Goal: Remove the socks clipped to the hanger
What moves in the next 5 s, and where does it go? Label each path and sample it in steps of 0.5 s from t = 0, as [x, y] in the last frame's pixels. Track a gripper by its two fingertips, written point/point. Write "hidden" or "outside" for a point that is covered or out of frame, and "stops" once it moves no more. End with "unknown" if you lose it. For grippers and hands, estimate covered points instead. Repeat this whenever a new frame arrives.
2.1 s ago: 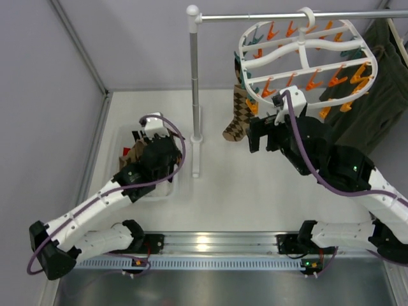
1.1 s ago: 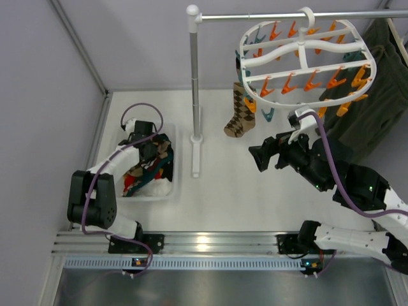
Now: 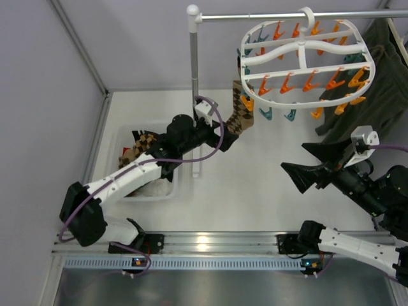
white clip hanger: [307, 62] [307, 62] [306, 62] [312, 62] [310, 66] [306, 60] [301, 55] stops
tan argyle sock: [240, 110] [240, 107] [239, 107] [230, 112] [256, 147] [284, 158] [296, 164] [296, 166] [296, 167] [292, 174] [284, 184]
dark brown argyle sock: [240, 73] [240, 72] [242, 73] [244, 95] [234, 99] [241, 135] [253, 136] [253, 142] [248, 131] stops
robot's left gripper: [220, 125]/[237, 135] [229, 111]/[246, 122] [243, 104]/[249, 110] [233, 113]/[233, 113] [258, 148]/[258, 148] [290, 161]/[290, 161] [302, 163]/[302, 163] [305, 162]/[305, 162] [306, 162]/[306, 162] [304, 163]/[304, 163] [284, 173]/[284, 173]
robot's right gripper: [282, 161]/[302, 143] [275, 174]/[291, 149] [268, 175]/[284, 148] [271, 166]/[290, 143] [309, 140]/[332, 126] [285, 125]/[314, 116] [287, 121]/[313, 117] [292, 119]/[313, 116] [300, 113]/[317, 111] [304, 110]/[313, 109] [295, 111]/[310, 109]

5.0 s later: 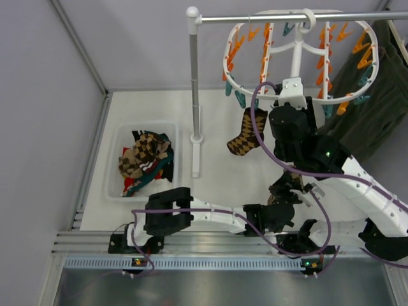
white clip hanger: [300, 56] [300, 60] [301, 61] [303, 63] [303, 65] [303, 66] [303, 66] [303, 65] [303, 65] [302, 65] [300, 66]
tan argyle sock: [287, 185] [241, 177] [176, 155] [150, 158] [147, 159] stops
dark brown argyle sock: [249, 133] [243, 126] [238, 118] [234, 113] [235, 103] [233, 97] [235, 93] [235, 92] [234, 93] [234, 93] [232, 102]
robot's left gripper: [287, 172]/[287, 172] [233, 161]/[233, 161] [161, 135]/[161, 135] [138, 142]/[138, 142] [138, 151]/[147, 147] [138, 136]/[160, 128] [212, 136]/[234, 146] [227, 123]/[247, 132] [225, 105]/[243, 112] [237, 106]/[237, 106] [235, 127]/[236, 127]
robot's right gripper: [297, 110]/[310, 109] [279, 117]/[309, 113] [270, 135]/[298, 124] [266, 143]/[293, 132] [263, 146]/[289, 135] [272, 147]/[298, 136] [280, 148]/[306, 138] [284, 153]/[308, 141] [280, 160]/[302, 144] [278, 161]/[299, 145] [286, 163]/[307, 145]

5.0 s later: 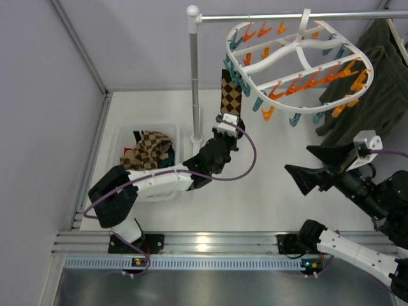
white clip hanger: [300, 66] [310, 65] [299, 61] [294, 59] [297, 59] [297, 61] [297, 60] [299, 59] [300, 57] [301, 53] [300, 46]
dark brown argyle sock: [232, 102] [255, 135] [286, 156] [289, 161] [273, 152] [253, 143] [245, 140] [240, 137] [240, 137] [241, 138] [244, 141]
robot's left gripper: [235, 127]/[236, 127] [262, 161]/[262, 161] [289, 181]/[289, 181] [286, 185]/[286, 185] [270, 178]/[270, 178] [248, 164]/[249, 164] [240, 161]/[240, 162] [237, 161]/[238, 161] [238, 163]/[239, 163] [240, 164]/[240, 164] [241, 165]/[241, 165]
robot's right gripper: [286, 163]/[307, 145] [307, 151]/[329, 133] [280, 121]/[309, 111] [286, 121]/[314, 113] [269, 132]/[295, 120] [254, 132]/[275, 118] [251, 121]/[270, 108] [247, 115]/[263, 101] [243, 108]/[257, 97] [239, 102]/[253, 94] [242, 101]/[257, 96]

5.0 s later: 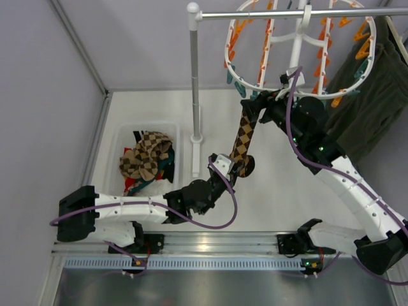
white clip hanger: [300, 46] [298, 46] [300, 52] [302, 53] [309, 59] stops
dark brown argyle sock: [244, 141] [244, 142] [240, 151] [229, 167] [181, 143] [154, 143] [149, 147] [150, 146] [150, 146] [148, 145] [146, 144]
robot's left gripper: [241, 165]/[241, 165] [243, 166]/[243, 166] [245, 169]/[245, 169] [228, 163]/[228, 163] [177, 136]/[177, 136] [146, 127]/[146, 127] [137, 132]/[137, 132] [151, 149]/[151, 149] [143, 148]/[151, 142] [121, 140]/[141, 129] [117, 159]/[142, 157]
robot's right gripper: [242, 100]/[257, 95] [241, 97]/[255, 93] [244, 89]/[249, 88] [241, 91]/[250, 89] [241, 106]/[261, 96] [243, 128]/[260, 115] [247, 170]/[257, 147] [251, 192]/[260, 171] [254, 192]/[263, 171] [265, 172]/[280, 159] [291, 154]/[317, 150]

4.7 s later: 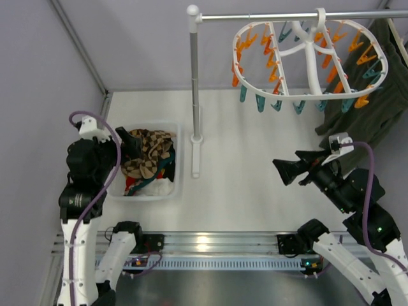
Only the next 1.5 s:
robot's left gripper: [117, 145]/[140, 139] [114, 163]/[140, 162] [107, 166]/[134, 166] [107, 166]/[134, 166]
robot's right gripper: [274, 159]/[295, 151] [303, 153]/[333, 151] [317, 161]/[350, 162] [318, 162]/[351, 163]

